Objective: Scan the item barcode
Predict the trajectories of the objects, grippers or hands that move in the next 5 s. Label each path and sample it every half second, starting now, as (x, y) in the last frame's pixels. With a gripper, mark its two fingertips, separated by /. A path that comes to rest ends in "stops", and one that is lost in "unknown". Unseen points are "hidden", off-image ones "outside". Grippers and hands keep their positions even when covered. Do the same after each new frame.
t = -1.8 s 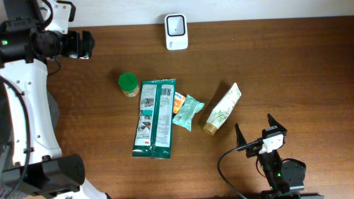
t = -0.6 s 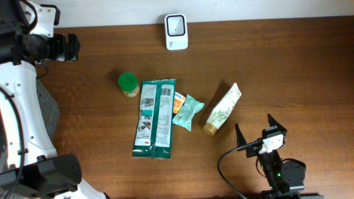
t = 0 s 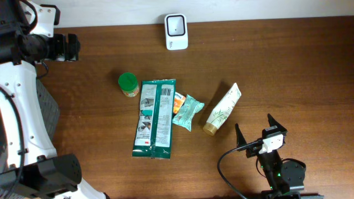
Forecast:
robot's right gripper: (238, 125)/(265, 116) (238, 125)/(265, 116) (238, 125)/(265, 116) (238, 125)/(265, 116) (238, 125)/(265, 116) (238, 125)/(265, 116) (236, 124)/(264, 113) (232, 102)/(257, 95) (209, 95)/(231, 99) (215, 106)/(233, 111) (222, 109)/(223, 109)

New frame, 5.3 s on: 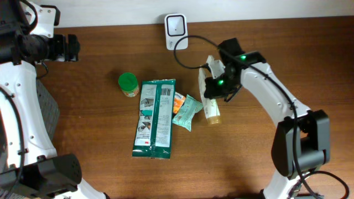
white tube with gold cap: (209, 92) (220, 98) (230, 103) (233, 99) (234, 96) (234, 93) (234, 91) (229, 94) (222, 102) (222, 104) (225, 94)
robot's right gripper: (207, 94)/(207, 94) (217, 102)/(227, 101) (211, 105)/(225, 106) (225, 125)/(237, 125) (253, 95)/(267, 99) (241, 92)/(256, 99) (228, 90)/(237, 96) (228, 93)/(230, 93) (218, 109)/(228, 108) (218, 108)/(219, 109) (225, 94)/(225, 94)

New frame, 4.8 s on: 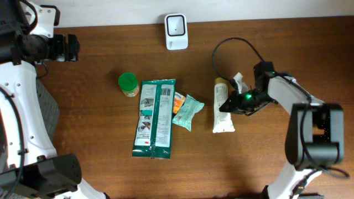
white tube with gold cap: (222, 107) (225, 87) (215, 74) (197, 41) (190, 27) (216, 41) (252, 65) (263, 88) (271, 102) (274, 103) (277, 104)
robot's right gripper: (222, 109)/(222, 109) (230, 97)/(230, 97) (207, 55)/(207, 55) (194, 27)/(194, 26) (195, 32)/(196, 32) (189, 36)/(189, 36) (256, 78)/(256, 78) (264, 101)/(264, 101) (266, 84)/(277, 88) (194, 92)/(204, 84) (189, 109)/(196, 103)

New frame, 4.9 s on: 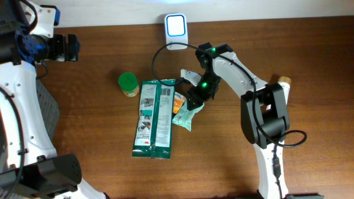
small mint-green packet: (188, 112) (189, 115) (215, 87) (214, 97) (214, 97) (212, 95) (217, 81) (218, 69) (184, 22) stops
robot's right gripper: (189, 109)/(197, 103) (193, 110)/(193, 110) (222, 83)/(222, 83) (217, 89)/(234, 91) (218, 97)/(225, 98) (218, 93)/(218, 94) (224, 83)/(224, 83) (227, 69)/(228, 69) (191, 24)/(192, 24) (185, 19)/(185, 19) (185, 18)/(186, 18)

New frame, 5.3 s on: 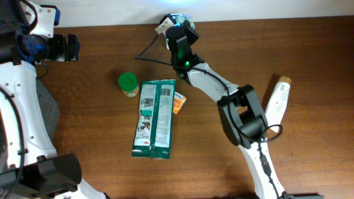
small mint-green packet: (183, 23) (195, 45) (212, 64) (249, 75) (264, 80) stops
small orange pack: (177, 103) (177, 103) (177, 103) (177, 103) (177, 103) (177, 103) (177, 103) (185, 103) (198, 105) (208, 106) (208, 106)
robot's right gripper: (185, 24)/(185, 24) (191, 42)/(191, 42) (223, 59)/(223, 59) (263, 66)/(263, 66) (272, 83)/(283, 85) (229, 63)/(247, 66) (183, 95)/(192, 95) (182, 102)/(182, 102) (212, 98)/(215, 98) (219, 102)/(228, 103) (204, 106)/(210, 105)

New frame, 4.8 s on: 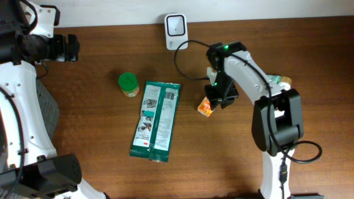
small orange pack: (208, 106) (208, 106) (224, 101) (224, 92) (222, 87) (220, 88) (205, 105) (204, 106) (204, 106) (204, 106) (200, 103)
robot's right gripper: (213, 109)/(220, 108) (189, 102)/(195, 102) (225, 106)/(232, 106) (224, 90)/(229, 90) (225, 76)/(230, 77) (218, 82)/(223, 83) (201, 99)/(205, 98) (223, 84)/(230, 83) (236, 87)/(242, 89) (209, 99)/(218, 103) (209, 102)/(209, 102)

